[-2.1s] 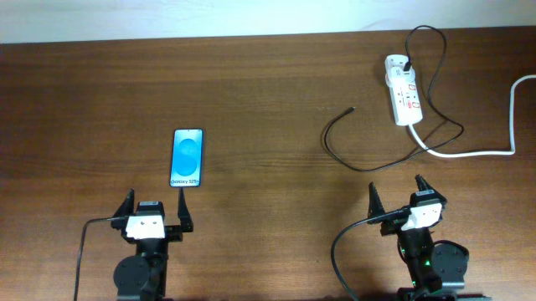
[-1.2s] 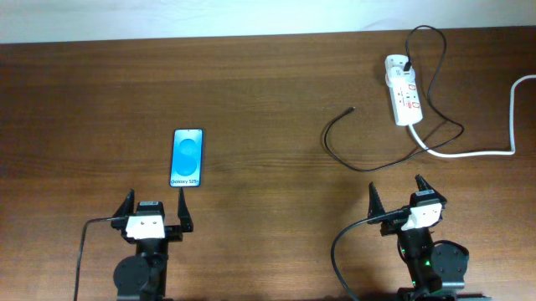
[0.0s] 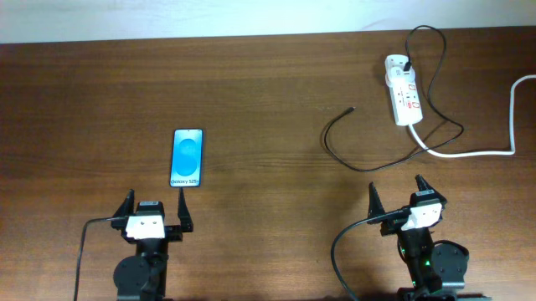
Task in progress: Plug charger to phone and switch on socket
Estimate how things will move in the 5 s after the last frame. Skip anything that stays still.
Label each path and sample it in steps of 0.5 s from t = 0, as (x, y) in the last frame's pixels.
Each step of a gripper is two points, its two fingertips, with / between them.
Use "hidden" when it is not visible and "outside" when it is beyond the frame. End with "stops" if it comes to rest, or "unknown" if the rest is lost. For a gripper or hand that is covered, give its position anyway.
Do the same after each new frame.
robot's left gripper: (134, 191)/(180, 189) (134, 191)/(180, 189) (134, 191)/(180, 189) (142, 195)/(187, 195) (130, 192)/(179, 192) (128, 159)/(179, 160) (146, 137)/(191, 137) (161, 149)/(201, 148) (165, 144)/(203, 144) (168, 149)/(204, 149) (170, 156)/(205, 156)

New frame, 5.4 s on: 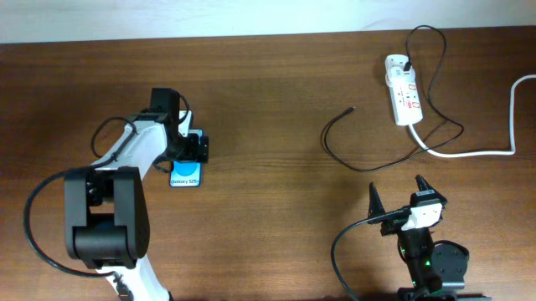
blue-screen smartphone: (187, 157) (185, 158) (183, 158) (183, 158) (183, 158) (184, 158) (184, 157) (183, 151) (182, 146) (197, 158) (207, 166)
robot's left gripper: (170, 157)/(205, 156) (169, 156)/(204, 157) (173, 159)/(199, 159) (173, 160)/(199, 158) (169, 160)/(205, 157) (172, 160)/(201, 157) (173, 163)/(199, 160) (169, 148)/(197, 145) (166, 151)/(197, 146) (190, 164)/(222, 162) (193, 160)/(225, 158)

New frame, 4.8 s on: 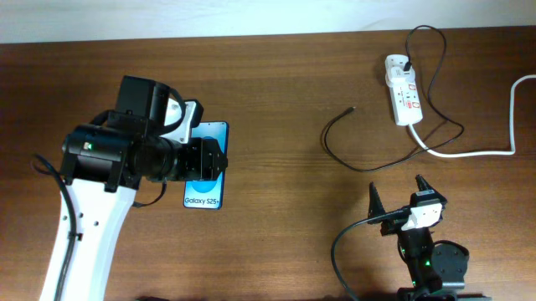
blue-screen smartphone: (206, 165) (209, 168) (213, 169) (220, 165) (230, 163) (245, 157) (250, 156) (250, 156) (252, 157) (254, 155) (256, 154)
robot's left gripper: (192, 164)/(224, 163) (193, 156)/(225, 150) (202, 178)/(229, 162) (210, 173)/(232, 151) (218, 172)/(239, 149) (237, 165)/(257, 141) (240, 165)/(259, 141) (241, 166)/(260, 141) (241, 165)/(261, 142) (242, 163)/(263, 141) (245, 161)/(264, 137)
robot's right gripper: (372, 184)/(416, 176) (339, 212)/(355, 199) (329, 239)/(334, 223) (330, 228)/(343, 211) (329, 207)/(338, 198) (312, 197)/(324, 188) (262, 183)/(280, 167) (260, 167)/(273, 161) (257, 168)/(269, 164) (260, 166)/(268, 164) (263, 166)/(271, 165)

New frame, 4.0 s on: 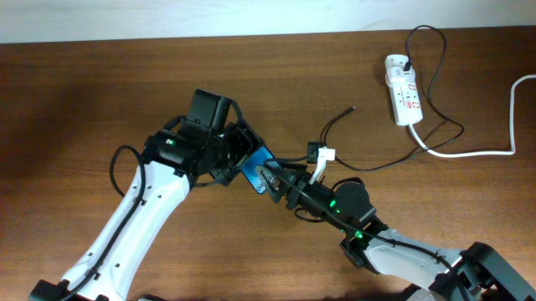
blue-screen smartphone: (252, 157) (254, 155) (256, 154) (258, 153) (259, 153) (259, 153) (258, 154) (259, 155) (261, 158) (259, 164) (252, 173)
robot's left gripper: (241, 165)/(261, 142) (242, 163)/(263, 141) (245, 161)/(264, 137) (247, 162)/(267, 139) (247, 162)/(267, 139) (247, 161)/(267, 138) (246, 162)/(266, 139) (241, 170)/(268, 140) (236, 168)/(270, 143) (187, 186)/(227, 161) (181, 205)/(218, 174)
robot's right gripper: (257, 168)/(269, 164) (260, 166)/(268, 164) (263, 166)/(271, 165) (261, 166)/(268, 166) (264, 165)/(268, 165) (265, 165)/(267, 165) (267, 165)/(267, 165) (265, 167)/(266, 167) (276, 164)/(276, 165) (272, 178)/(272, 179) (270, 180)/(270, 180)

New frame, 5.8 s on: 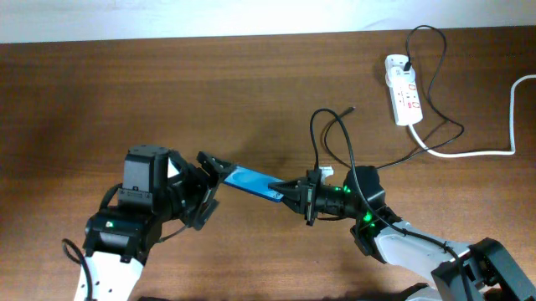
blue-screen smartphone: (252, 181) (255, 165) (257, 160) (257, 158) (257, 158) (255, 159) (255, 158) (254, 156) (254, 155) (249, 157) (228, 156)
robot's left gripper: (217, 201)/(234, 165) (221, 193)/(236, 158) (228, 171)/(239, 143) (246, 164)/(255, 142) (249, 164)/(255, 143) (247, 161)/(252, 144) (250, 157)/(253, 146) (251, 154)/(252, 149) (251, 151)/(252, 148) (249, 153)/(249, 151) (233, 146)/(233, 145)
robot's right gripper: (270, 189)/(270, 189) (270, 172)/(270, 172) (269, 166)/(269, 167) (269, 166)/(269, 167) (267, 167)/(267, 168) (267, 167)/(267, 167) (267, 165)/(267, 166) (266, 165)/(266, 165) (267, 163)/(266, 164) (268, 153)/(264, 176) (260, 177)/(270, 198)

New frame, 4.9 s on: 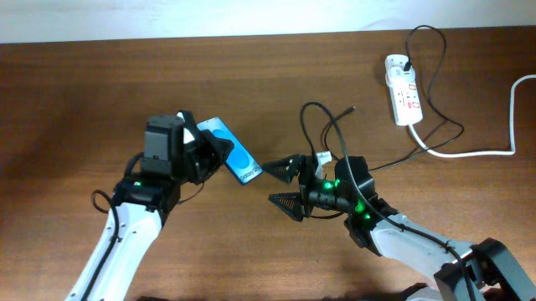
blue-screen smartphone: (229, 150) (228, 179) (224, 184) (222, 185) (221, 185) (221, 186) (219, 186) stops
black charger cable: (405, 115) (405, 115) (405, 115) (405, 115) (405, 115) (405, 115) (405, 115) (409, 119) (405, 131) (399, 138) (396, 141)
robot's left gripper: (230, 145)/(231, 144) (230, 174)/(231, 173) (225, 178)/(226, 178) (225, 179)/(226, 179) (225, 180)/(226, 179) (224, 181)/(225, 180) (222, 181)/(223, 180) stops
robot's right gripper: (264, 168)/(270, 197) (268, 207)/(290, 212) (316, 204)/(355, 211) (331, 177)/(373, 187) (344, 113)/(376, 128) (333, 110)/(352, 120) (334, 105)/(350, 113) (343, 115)/(343, 115) (327, 160)/(327, 160) (305, 181)/(318, 181) (301, 181)/(317, 181)

